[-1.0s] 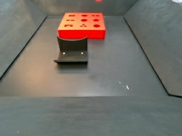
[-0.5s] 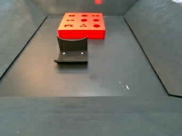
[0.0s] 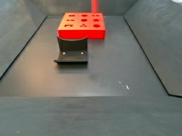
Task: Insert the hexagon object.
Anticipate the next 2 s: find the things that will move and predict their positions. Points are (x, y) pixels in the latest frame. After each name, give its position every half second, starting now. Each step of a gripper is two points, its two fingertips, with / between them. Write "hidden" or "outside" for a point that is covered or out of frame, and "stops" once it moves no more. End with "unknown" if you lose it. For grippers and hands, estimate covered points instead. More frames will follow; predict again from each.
red hexagonal peg: (95, 6) (97, 11) (96, 12) (97, 13) (97, 14)
robot gripper: outside outside outside (94, 1)/(102, 3) (94, 6)/(102, 7)

